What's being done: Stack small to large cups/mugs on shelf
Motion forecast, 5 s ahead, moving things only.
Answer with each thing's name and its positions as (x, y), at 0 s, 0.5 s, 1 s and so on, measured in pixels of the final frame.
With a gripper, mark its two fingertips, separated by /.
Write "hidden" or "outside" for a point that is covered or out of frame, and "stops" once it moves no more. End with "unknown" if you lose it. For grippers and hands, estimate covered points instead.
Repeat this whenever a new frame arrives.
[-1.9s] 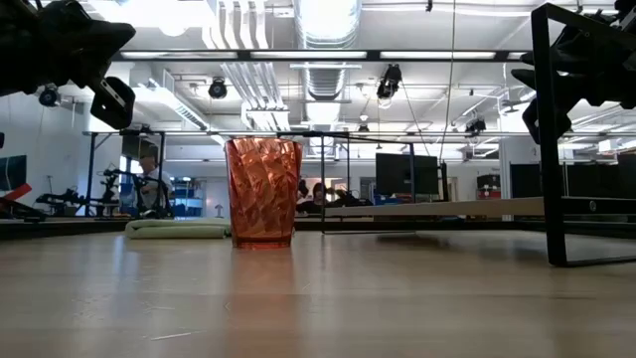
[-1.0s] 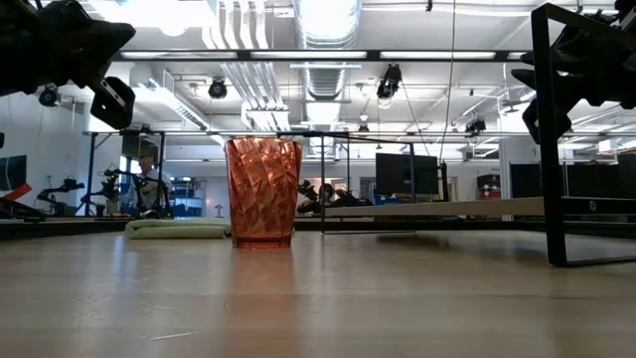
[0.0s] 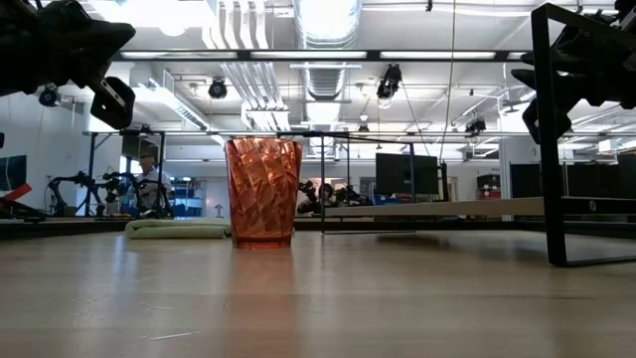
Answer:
tan plastic cup: hidden hidden hidden hidden hidden hidden hidden hidden hidden (12, 72) (118, 86)
robot's left gripper: (130, 38)/(130, 38) (130, 39)/(130, 39) (139, 15)/(139, 15) outside outside outside outside outside outside outside outside
robot's right gripper: (520, 61)/(514, 71) (520, 61)/(513, 71) (518, 38)/(512, 49) outside outside outside outside outside outside outside outside

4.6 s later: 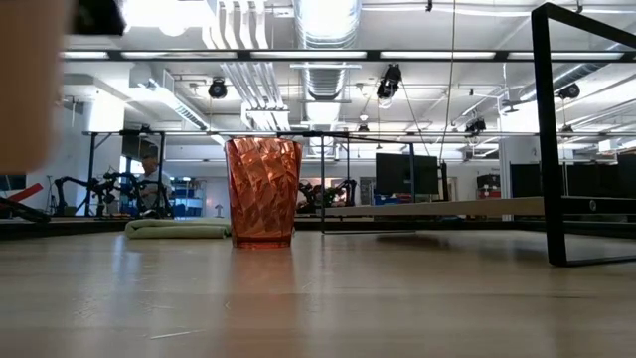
tan plastic cup: (12, 72) (145, 90) (277, 109) (383, 129) (379, 158) (377, 152) (380, 150) (385, 151) (382, 156) (381, 162) (382, 164)
robot's left gripper: (35, 40)/(35, 40) outside (347, 54)/(347, 54) (359, 123)/(359, 123) (355, 142)/(355, 142) (357, 135)/(357, 135) (352, 138)/(352, 138) (362, 138)/(362, 138) (362, 139)/(362, 139) (365, 140)/(365, 140) (372, 142)/(375, 140)
robot's right gripper: outside outside outside outside (454, 18)/(458, 22) (421, 87)/(425, 92) (416, 134)/(420, 140) (422, 147)/(426, 152) (408, 164)/(412, 169) stops

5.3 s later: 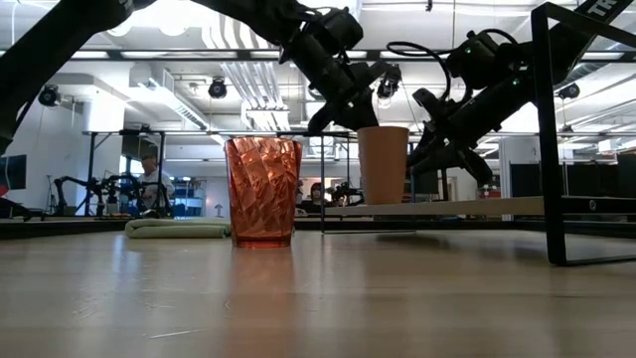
red faceted translucent tumbler: (263, 192) (263, 192) (263, 192) (263, 192) (263, 192) (264, 192) (275, 183) (331, 107) (384, 78) (406, 134) (410, 139)
robot's left gripper: (379, 135)/(381, 133) (377, 134)/(379, 132) (358, 54)/(360, 51) (286, 53)/(289, 49) (275, 108)/(277, 104) (286, 139)/(289, 136) (286, 156)/(288, 154) (351, 32)/(351, 32) (382, 24)/(382, 24) (396, 97)/(396, 97) (401, 113)/(401, 113)
robot's right gripper: (406, 167)/(410, 172) (409, 144)/(413, 150) (446, 57)/(446, 65) (465, 24)/(464, 33) (459, 43)/(459, 51) (461, 57)/(461, 65) stops

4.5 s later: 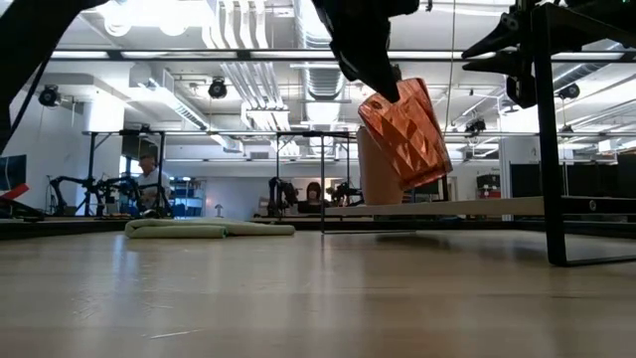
red faceted translucent tumbler: (406, 134) (410, 139) (414, 144) (418, 149) (411, 156) (411, 156) (411, 156) (416, 155) stops
robot's left gripper: (396, 97)/(396, 97) (401, 113)/(401, 113) (411, 107)/(411, 107) (412, 115)/(413, 114) (427, 105)/(428, 104) (438, 92)/(440, 91) (420, 127)/(420, 127) (436, 125)/(436, 125) (447, 112)/(447, 112) (449, 103)/(449, 103) (430, 118)/(430, 118)

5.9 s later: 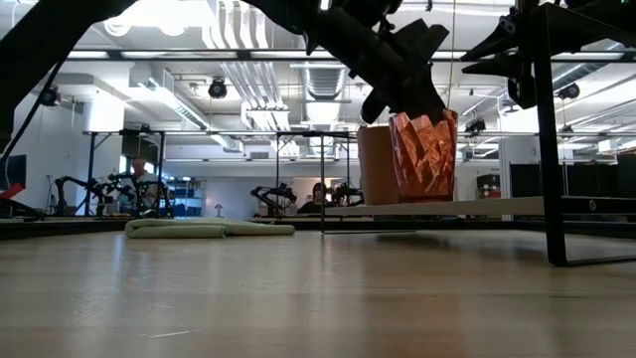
robot's left gripper: (449, 116)/(449, 116) (444, 75)/(444, 75) outside outside outside outside outside outside outside stops
robot's right gripper: (460, 63)/(461, 71) (460, 62)/(461, 71) (463, 53)/(464, 62) outside outside outside outside outside outside outside outside

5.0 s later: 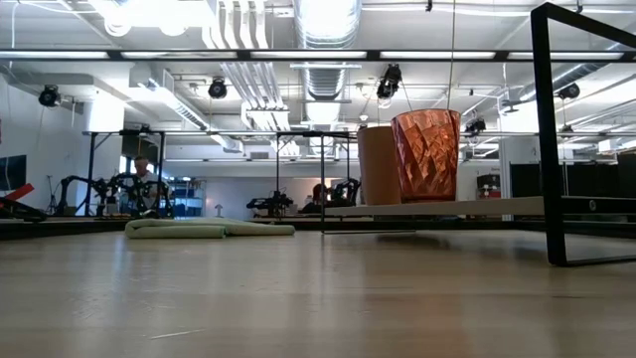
blue mug: hidden hidden hidden hidden hidden hidden hidden (484, 2) (488, 13) (494, 26) (544, 39)
robot's left gripper: outside outside outside (263, 0)/(263, 0) stops
robot's right gripper: outside outside outside outside outside outside outside outside (504, 1)/(504, 1) (513, 21)/(513, 21) (550, 37)/(550, 37)

